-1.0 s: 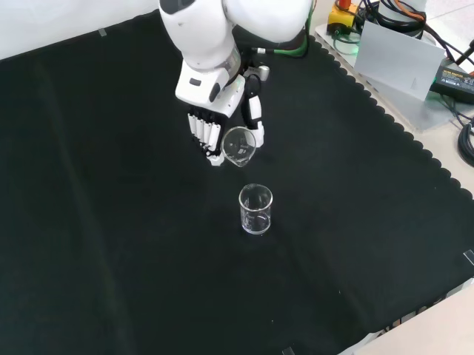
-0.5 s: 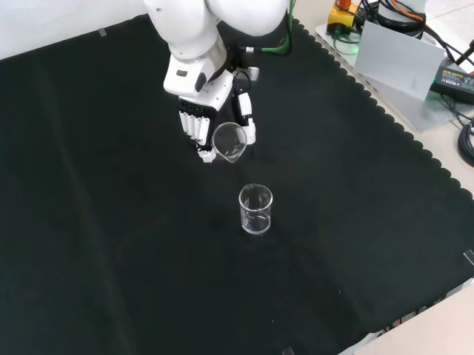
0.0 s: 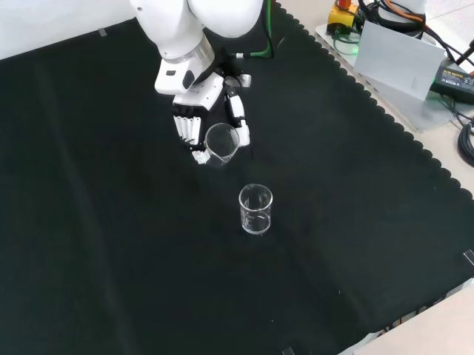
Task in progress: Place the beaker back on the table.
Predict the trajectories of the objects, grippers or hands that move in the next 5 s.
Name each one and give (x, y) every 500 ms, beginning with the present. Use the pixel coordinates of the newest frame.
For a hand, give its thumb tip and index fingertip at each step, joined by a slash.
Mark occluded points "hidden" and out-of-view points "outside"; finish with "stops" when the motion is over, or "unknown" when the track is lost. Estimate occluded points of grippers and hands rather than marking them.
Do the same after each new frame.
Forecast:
clear glass beaker: (221, 145) (217, 149) (217, 157) (216, 166) (216, 171) (217, 175) (217, 179) (218, 179) (217, 178) (212, 180) (212, 179)
white five-fingered robot hand: (244, 143)/(203, 161) (239, 146)/(199, 162) (239, 155)/(199, 169) (238, 163)/(199, 177) (238, 168)/(199, 182) (238, 172)/(199, 186) (238, 177)/(199, 191) (239, 178)/(201, 190) (238, 175)/(199, 185) (232, 171)/(194, 180) (232, 164)/(193, 171)

